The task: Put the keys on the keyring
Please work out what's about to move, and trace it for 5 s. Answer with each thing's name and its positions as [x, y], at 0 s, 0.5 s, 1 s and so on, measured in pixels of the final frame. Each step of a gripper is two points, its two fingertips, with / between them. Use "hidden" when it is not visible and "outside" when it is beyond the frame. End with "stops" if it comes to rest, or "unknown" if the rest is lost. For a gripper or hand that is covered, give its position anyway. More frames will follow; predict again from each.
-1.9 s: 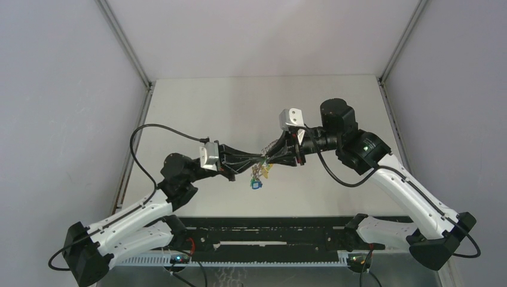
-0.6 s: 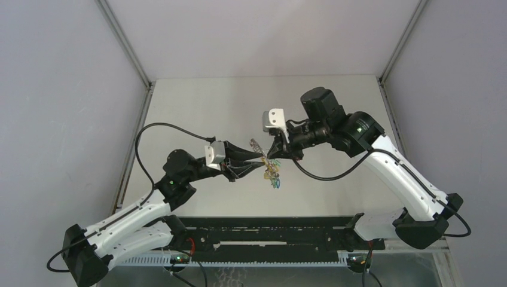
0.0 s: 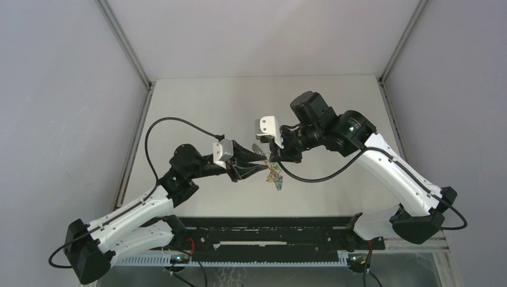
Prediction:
large keyring with colour-tagged keys: [269, 166] [269, 169] [269, 170] [265, 167] [262, 164] stops
robot's left gripper: [267, 158]/[268, 165] [269, 161]/[269, 165] [270, 163]/[270, 163] [266, 159]/[266, 159] [262, 157]/[262, 157] [262, 156]/[262, 156] [260, 155]/[260, 155] [258, 152]/[258, 152] [259, 154]/[259, 154] [260, 158]/[260, 158] [261, 158]/[261, 158]
robot's right gripper: [270, 160]/[270, 159] [270, 162]/[270, 162] [271, 162]/[270, 162] [278, 158]/[278, 150] [268, 157]/[268, 151] [266, 154]/[266, 153] [267, 154]/[267, 153] [264, 154]/[264, 154] [272, 156]/[272, 149] [266, 157]/[265, 151] [264, 158]/[264, 155]

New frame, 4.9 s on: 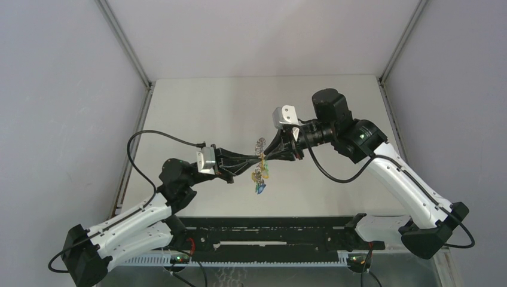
large keyring with colour-tagged keys: [261, 164] [261, 164] [258, 162] [253, 158] [251, 156] [253, 159] [257, 161] [261, 163] [265, 164] stops
robot's left gripper: [260, 158]/[260, 158] [260, 158]/[260, 158] [257, 153]/[257, 153] [249, 148]/[249, 148] [250, 147]/[250, 147] [252, 151]/[252, 151] [253, 151]/[253, 151] [251, 150]/[252, 155] [259, 155]/[261, 163] [263, 158]/[264, 163] [265, 158]/[266, 163]
robot's right gripper: [264, 158]/[264, 154] [264, 157]/[264, 157] [264, 155]/[264, 155] [264, 156]/[264, 156] [270, 158]/[270, 149] [258, 152]/[258, 145] [256, 154]/[255, 151] [260, 148]/[260, 148] [267, 155]/[267, 155] [269, 159]/[268, 159] [268, 161]/[268, 160]

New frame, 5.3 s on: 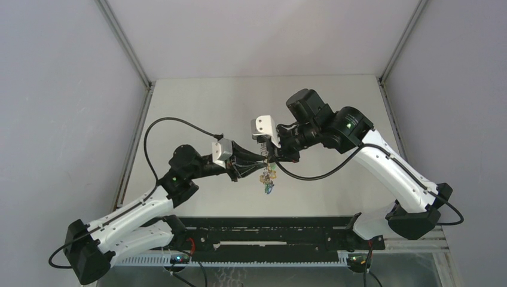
large keyring with colour-tagged keys: [267, 167] [267, 168] [267, 169] [264, 162] [263, 161] [261, 161] stops
robot's left gripper: [266, 159]/[267, 163] [267, 162]/[268, 165] [267, 164]/[267, 164] [263, 157]/[263, 157] [262, 156]/[262, 156] [262, 155]/[262, 155] [259, 153]/[259, 153] [256, 150]/[256, 150] [258, 153]/[258, 153] stops
robot's right gripper: [268, 160]/[268, 160] [267, 162]/[267, 162] [267, 163]/[267, 162] [272, 156]/[272, 150] [265, 154]/[264, 149] [264, 152]/[264, 151] [265, 151]/[265, 150] [268, 150]/[268, 149] [266, 152]/[266, 145] [263, 153]/[263, 148] [264, 155]/[264, 154]

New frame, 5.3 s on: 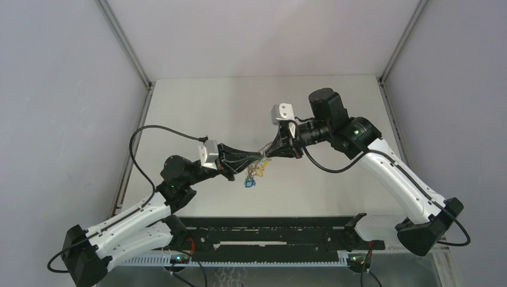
robot's left gripper: [260, 154]/[260, 154] [260, 157]/[260, 157] [261, 156]/[261, 156] [262, 157]/[262, 157] [261, 155]/[262, 159] [264, 154]/[266, 160] [268, 158]/[269, 163] [269, 161]/[269, 164] [269, 164]/[269, 164] [263, 159]/[263, 159] [260, 155]/[260, 155]
robot's right gripper: [266, 154]/[266, 153] [267, 157]/[267, 156] [268, 162]/[267, 156] [263, 161]/[263, 158] [268, 157]/[268, 157] [271, 160]/[271, 160] [272, 160]/[272, 160] [271, 162]/[271, 162] [271, 164]/[271, 163] [274, 157]/[275, 149] [264, 156]/[266, 150]

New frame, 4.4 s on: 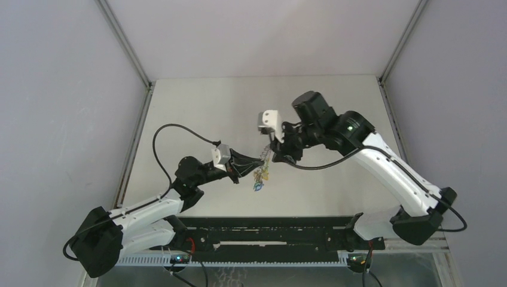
robot's left gripper: [263, 161]/[263, 161] [260, 155]/[260, 155] [258, 154]/[258, 154] [258, 153]/[258, 153] [257, 152]/[257, 152] [255, 152]/[255, 152] [253, 153]/[253, 153] stops
robot's right gripper: [273, 159]/[274, 151] [265, 156]/[266, 150] [262, 153]/[262, 149] [263, 149]/[263, 149] [263, 149]/[263, 148] [257, 150]/[257, 149] [254, 157]/[254, 156] [263, 151]/[263, 151] [265, 160]/[266, 154] [260, 158]/[259, 151] [256, 160]/[255, 155]

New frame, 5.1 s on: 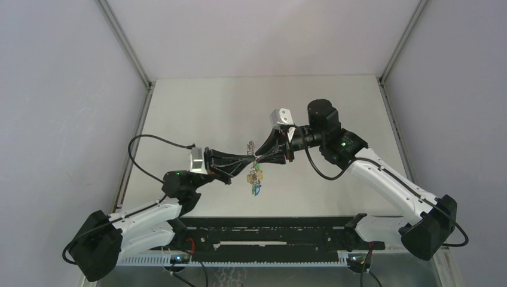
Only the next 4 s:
large keyring with colour-tagged keys: [254, 167] [257, 166] [275, 159] [283, 164] stops
robot's left gripper: [254, 156]/[254, 156] [254, 155]/[254, 155] [234, 143]/[246, 155] [217, 153]/[236, 158] [208, 160]/[227, 160] [203, 162]/[223, 161] [173, 156]/[193, 152] [158, 162]/[181, 160] [163, 159]/[184, 158]
robot's right gripper: [256, 160]/[255, 155] [256, 159]/[256, 158] [279, 156]/[279, 155] [293, 158]/[293, 158] [279, 155]/[280, 155] [282, 149]/[289, 144] [312, 135]/[329, 131] [340, 142]/[368, 139] [339, 147]/[367, 145]

